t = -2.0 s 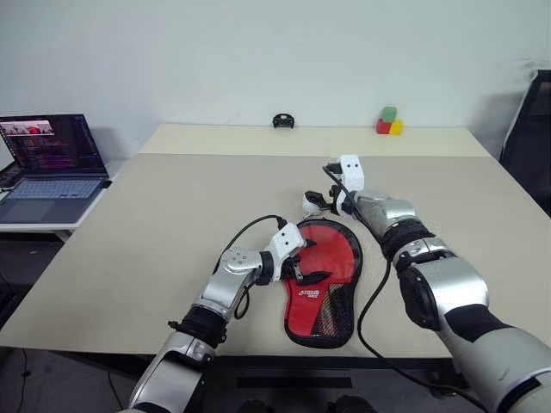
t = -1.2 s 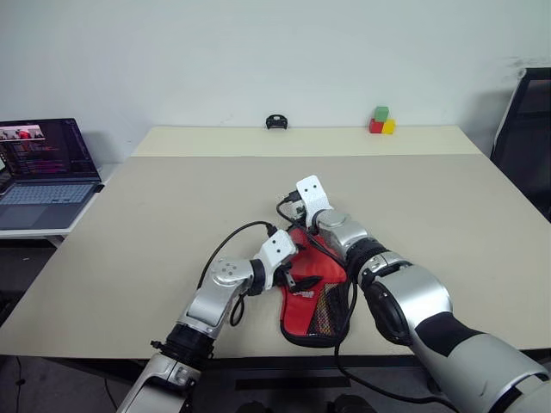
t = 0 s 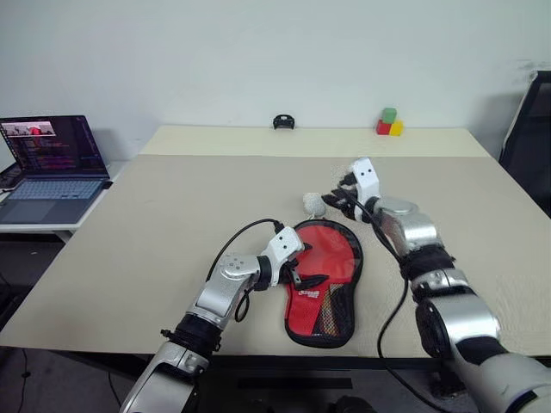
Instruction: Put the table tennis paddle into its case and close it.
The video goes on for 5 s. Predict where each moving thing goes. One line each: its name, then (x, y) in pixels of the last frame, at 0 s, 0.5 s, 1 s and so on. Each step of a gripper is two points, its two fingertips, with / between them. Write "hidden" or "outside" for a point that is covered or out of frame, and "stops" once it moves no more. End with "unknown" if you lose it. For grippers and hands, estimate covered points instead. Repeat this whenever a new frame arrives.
white plush zipper charm: (314, 204) (310, 200) (310, 200) (311, 199) (312, 199) (310, 199) (313, 200) (323, 202) (327, 203) stops
left gripper: (313, 247)/(329, 277) (260, 200)/(284, 220) (246, 194)/(270, 213) (247, 192)/(270, 208) (266, 195)/(287, 208) (280, 198)/(297, 208) (299, 206)/(315, 215) (314, 213)/(330, 225) (313, 203)/(331, 221) (294, 215)/(311, 237) (279, 229)/(294, 253)
right gripper: (321, 197)/(331, 190) (343, 227)/(365, 213) (324, 254)/(341, 232) (309, 270)/(324, 245) (302, 271)/(319, 246) (298, 277)/(316, 252) (298, 284)/(317, 258) (297, 286)/(317, 260) (297, 285)/(316, 260) (301, 276)/(320, 251) (322, 258)/(343, 241)

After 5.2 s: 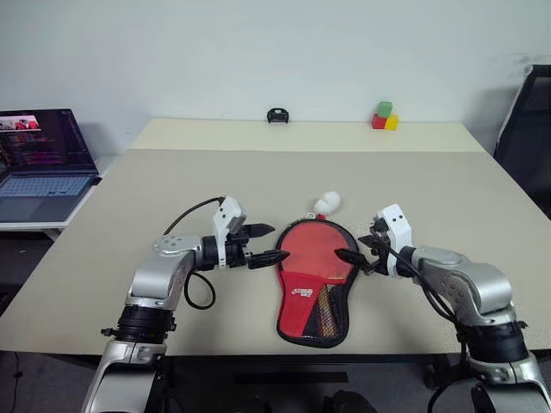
red and black paddle case: (315, 281) (315, 281) (310, 291) (306, 302) (303, 308) stops
red table tennis paddle: (317, 264) (317, 264) (312, 274) (307, 283) (304, 289) stops
white plush zipper charm: (327, 203) (326, 204) (313, 208) (299, 211) (291, 213) (292, 214) (292, 214) (291, 214) (287, 214) (288, 215) (308, 209)
left gripper: (275, 229)/(290, 254) (269, 226)/(285, 250) (269, 231)/(285, 255) (269, 235)/(285, 260) (272, 238)/(287, 264) (283, 243)/(298, 269) (295, 247)/(309, 275) (298, 250)/(313, 279) (292, 251)/(308, 280) (290, 251)/(307, 280) (298, 249)/(314, 279)
right gripper: (334, 250)/(357, 238) (330, 242)/(337, 239) (327, 247)/(335, 244) (325, 252)/(333, 249) (318, 251)/(329, 247) (309, 229)/(324, 224) (299, 208)/(320, 202) (285, 197)/(306, 191) (274, 212)/(289, 202) (278, 217)/(286, 210) (298, 208)/(305, 203)

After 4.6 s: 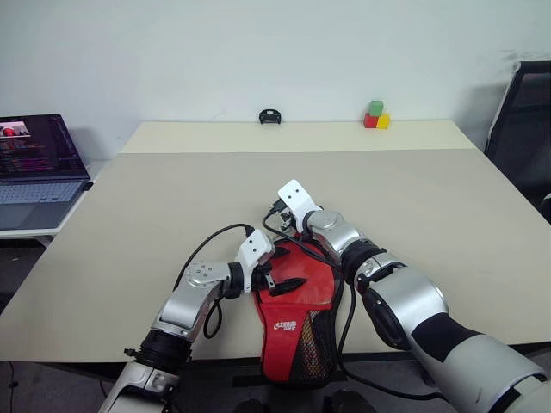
red and black paddle case: (299, 309) (303, 308) (308, 305) (313, 307) (312, 312) (309, 319) (308, 320) (305, 323) (304, 322) (304, 320) (307, 306)
red table tennis paddle: (300, 290) (304, 289) (309, 287) (313, 289) (315, 293) (313, 300) (313, 301) (309, 303) (308, 302) (308, 300) (310, 288)
white plush zipper charm: (288, 215) (313, 207) (356, 215) (383, 263) (392, 332) (383, 341) (378, 334) (376, 336) (375, 334) stops
left gripper: (290, 251)/(307, 280) (300, 249)/(315, 279) (307, 249)/(321, 278) (310, 250)/(325, 278) (314, 249)/(329, 277) (316, 249)/(331, 277) (316, 249)/(331, 278) (313, 248)/(326, 281) (286, 245)/(295, 279) (271, 246)/(280, 280) (269, 244)/(281, 277)
right gripper: (279, 218)/(286, 212) (303, 206)/(310, 201) (346, 213)/(353, 208) (375, 260)/(383, 255) (381, 332)/(387, 320) (375, 341)/(380, 325) (372, 312)/(377, 294) (353, 260)/(363, 249) (344, 265)/(352, 256) (339, 264)/(346, 258) (337, 248)/(342, 243)

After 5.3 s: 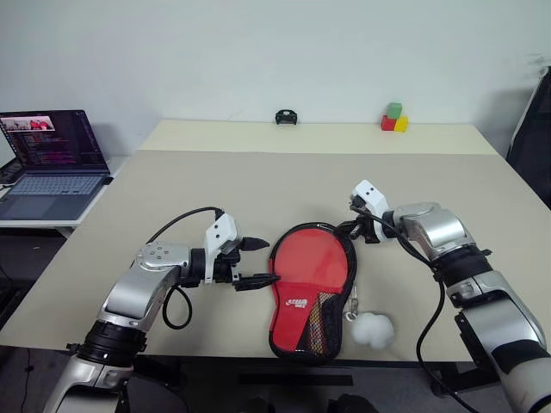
white plush zipper charm: (372, 330) (368, 328) (368, 327) (368, 327) (370, 327) (369, 326) (368, 325) (377, 309) (386, 293) (392, 328) (393, 388)
left gripper: (269, 244)/(282, 277) (272, 244)/(284, 277) (279, 241)/(291, 274) (288, 237)/(300, 271) (302, 236)/(311, 270) (312, 240)/(318, 274) (315, 242)/(319, 276) (312, 243)/(317, 277) (313, 246)/(317, 278) (318, 248)/(322, 280) (326, 251)/(328, 285)
right gripper: (334, 231)/(339, 225) (323, 230)/(328, 225) (315, 218)/(326, 207) (308, 202)/(325, 186) (331, 254)/(348, 230) (345, 312)/(362, 281) (349, 339)/(365, 307) (366, 315)/(375, 299) (376, 299)/(384, 284) (382, 336)/(388, 316) (389, 398)/(395, 382)

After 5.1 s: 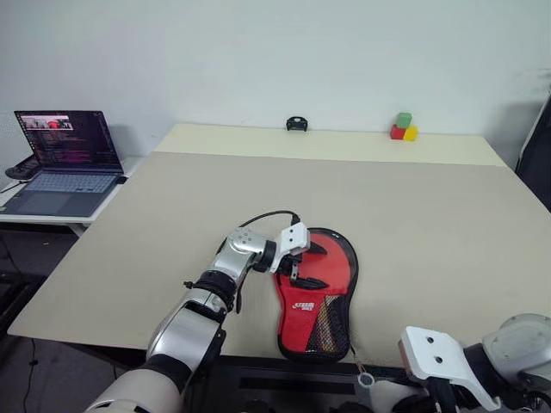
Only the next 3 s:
white plush zipper charm: (393, 400) (380, 407) (372, 408) (359, 401) (342, 390) (341, 376) (342, 377)
left gripper: (327, 252)/(329, 286) (333, 253)/(334, 287) (337, 253)/(340, 287) (337, 251)/(342, 285) (334, 250)/(340, 283) (309, 240)/(318, 272) (256, 219)/(276, 245)
right gripper: (391, 410)/(397, 397) (375, 411)/(381, 398) (366, 411)/(372, 395) (360, 388)/(361, 349) (363, 308)/(368, 269) (385, 236)/(401, 219) (421, 214)/(442, 201)

